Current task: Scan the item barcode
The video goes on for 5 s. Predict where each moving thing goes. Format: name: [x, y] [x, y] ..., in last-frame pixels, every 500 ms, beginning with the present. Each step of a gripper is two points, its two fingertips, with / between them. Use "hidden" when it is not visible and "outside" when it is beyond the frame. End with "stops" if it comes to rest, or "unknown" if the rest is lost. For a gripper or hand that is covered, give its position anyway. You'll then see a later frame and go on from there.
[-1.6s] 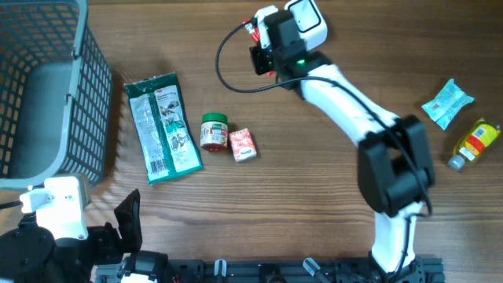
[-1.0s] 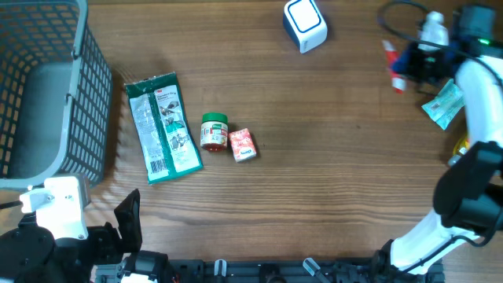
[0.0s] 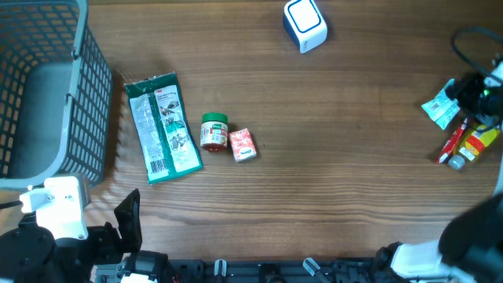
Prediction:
small pink tissue pack: [243, 145] [243, 145] [243, 145] [239, 145] [248, 129] [277, 93] [306, 63] [335, 33] hidden hidden hidden
robot's right gripper: [446, 87]/[461, 100] [277, 109]/[294, 104] [248, 140]/[261, 134] [246, 141]/[249, 140] [239, 134]/[239, 134] [303, 83]/[303, 83] [317, 78]/[317, 78] [342, 34]/[342, 34] outside outside [317, 3]/[318, 2]

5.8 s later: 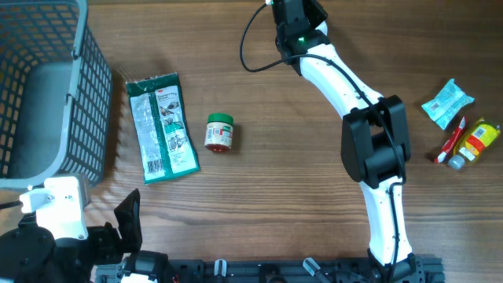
robot's right gripper: [311, 4]/[312, 4] outside [305, 11]/[305, 11] [320, 23]/[321, 23] [433, 56]/[434, 56] [461, 91]/[477, 99] [386, 25]/[418, 25] [229, 102]/[253, 92] [213, 120]/[236, 112] [210, 127]/[231, 122] [211, 129]/[232, 127]

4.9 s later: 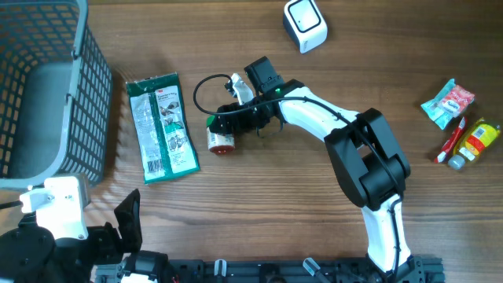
green-lidded jar: [220, 134] [223, 134] [220, 136] [224, 140] [224, 139] [223, 139] [222, 138] [222, 138] [222, 138] [231, 130] [256, 126]
robot's right gripper: [211, 130]/[232, 126] [211, 123]/[230, 123] [213, 124]/[230, 124] [215, 125]/[232, 126] [229, 118]/[246, 118] [239, 125]/[269, 106] [217, 148]/[244, 123] [215, 156]/[239, 131] [213, 158]/[234, 134] [214, 157]/[233, 135] [253, 146]/[269, 118]

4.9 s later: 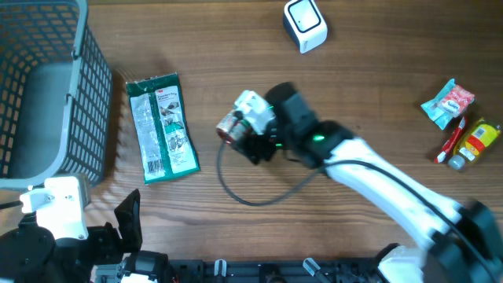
green-lidded jar: [237, 124] [310, 133] [301, 137] [301, 95] [312, 55] [322, 16] [320, 15] [316, 23] [310, 17] [305, 12] [310, 10]
robot's right gripper: [235, 145]/[253, 119] [321, 165]/[330, 129] [305, 170]/[302, 133] [308, 97]/[329, 74] [306, 54]/[337, 41] [305, 31]/[333, 21] [307, 35]/[332, 22] [308, 39]/[332, 25] [304, 21]/[329, 4] [296, 16]/outside [306, 28]/[331, 14]

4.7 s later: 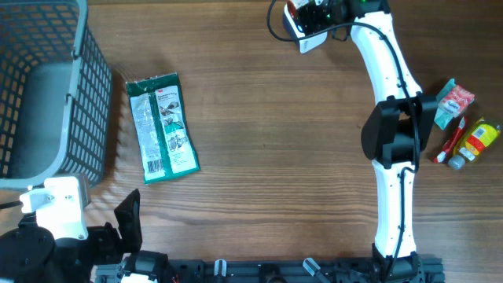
green-lidded jar: [303, 9] [316, 11] [317, 13] [330, 8] [402, 11] [417, 43] [431, 75] [428, 80] [427, 82] hidden hidden
robot's right gripper: [296, 19]/[321, 3] [310, 29]/[335, 15] [306, 27]/[331, 14] [308, 29]/[333, 18] [403, 19]/[439, 16] [439, 72]/[468, 83] [415, 70]/[446, 79] [411, 76]/[441, 85] [408, 77]/[444, 87] [432, 17]/[477, 28] [250, 72]/[279, 47]

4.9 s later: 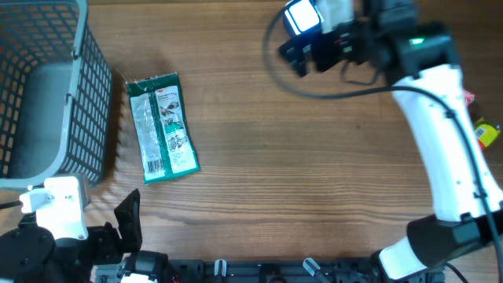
flat green and white packet: [162, 128] [162, 128] [155, 130] [149, 133] [141, 132] [138, 130] [138, 130] [142, 128] [168, 117] [200, 109] [213, 105]
robot's right gripper: [275, 55]/[308, 34] [212, 113]/[224, 92] [183, 140]/[190, 122] [168, 148]/[182, 135] [145, 148]/[163, 138] [150, 132]/[179, 118] [141, 118]/[150, 110] [134, 135]/[134, 135] [187, 118]/[187, 118] [215, 111]/[221, 108] [221, 109]/[247, 108]

